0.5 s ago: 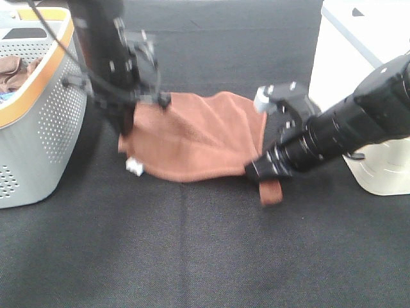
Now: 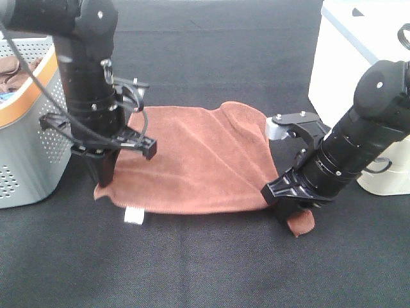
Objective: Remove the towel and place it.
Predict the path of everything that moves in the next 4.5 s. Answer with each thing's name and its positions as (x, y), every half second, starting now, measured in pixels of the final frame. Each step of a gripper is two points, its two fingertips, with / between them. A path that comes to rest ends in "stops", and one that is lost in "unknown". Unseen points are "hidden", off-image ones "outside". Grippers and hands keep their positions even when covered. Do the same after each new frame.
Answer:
brown towel: (197, 162) (199, 169) (202, 177) (203, 182) stops
right gripper: (283, 216)/(288, 218) (307, 217)/(313, 222) (331, 218)/(339, 227) (385, 257)/(397, 273) outside outside outside outside outside outside

